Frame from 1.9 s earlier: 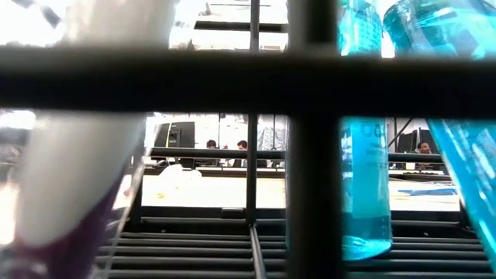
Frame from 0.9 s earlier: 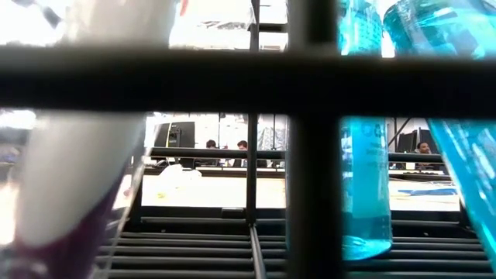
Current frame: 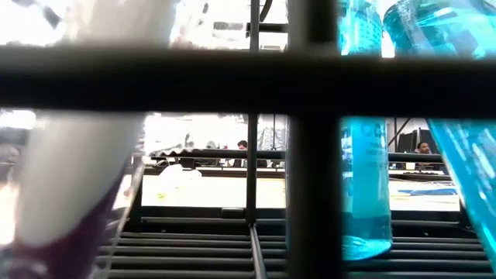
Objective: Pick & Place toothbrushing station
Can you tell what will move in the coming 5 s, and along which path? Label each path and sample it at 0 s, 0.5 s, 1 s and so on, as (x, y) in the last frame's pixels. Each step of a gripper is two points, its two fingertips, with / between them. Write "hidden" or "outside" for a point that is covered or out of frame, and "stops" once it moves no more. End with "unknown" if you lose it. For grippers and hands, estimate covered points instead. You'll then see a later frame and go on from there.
orange toothbrush in clear wrapper: (188, 58) (178, 89) (177, 97) (170, 113) (163, 129) stops

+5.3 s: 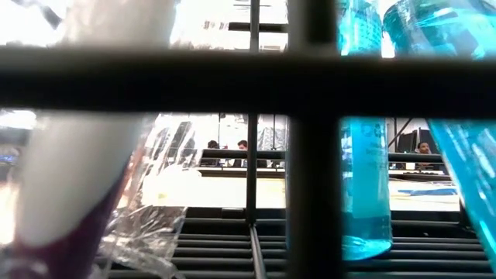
green toothbrush in clear wrapper: (171, 184) (171, 184) (171, 184) (171, 184) (171, 184) (171, 184) (171, 184) (179, 186) (191, 187) (195, 188) (200, 190)
purple toothbrush in clear wrapper: (181, 177) (181, 177) (181, 177) (181, 177) (181, 177) (181, 177) (181, 177) (197, 179) (219, 182) (227, 183) (235, 183)
black robot gripper: outside outside outside outside outside outside outside (149, 168)/(173, 165) (161, 177)/(185, 174) (166, 177)/(189, 174) (170, 177)/(194, 174)

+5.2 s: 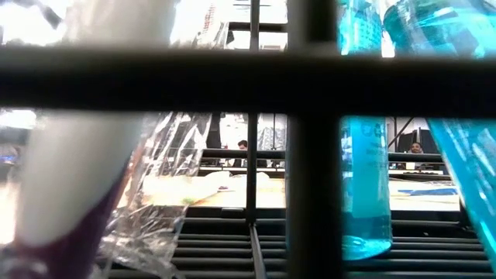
green toothbrush in clear wrapper: (201, 190) (201, 190) (201, 190) (187, 186) (178, 184) hidden hidden hidden hidden hidden hidden
purple toothbrush in clear wrapper: (237, 184) (237, 184) (237, 184) (232, 184) (224, 184) (219, 184) stops
black robot gripper: (172, 177)/(195, 174) (199, 176)/(230, 170) (205, 176)/(236, 170) (196, 182)/(218, 180) (197, 182)/(210, 182) outside outside outside outside outside outside

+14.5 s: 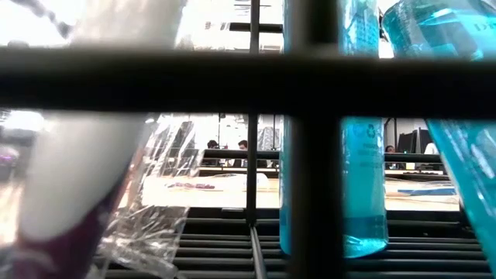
black robot gripper: outside outside outside outside outside outside outside outside outside (169, 164)/(195, 163) (155, 172)/(181, 170)

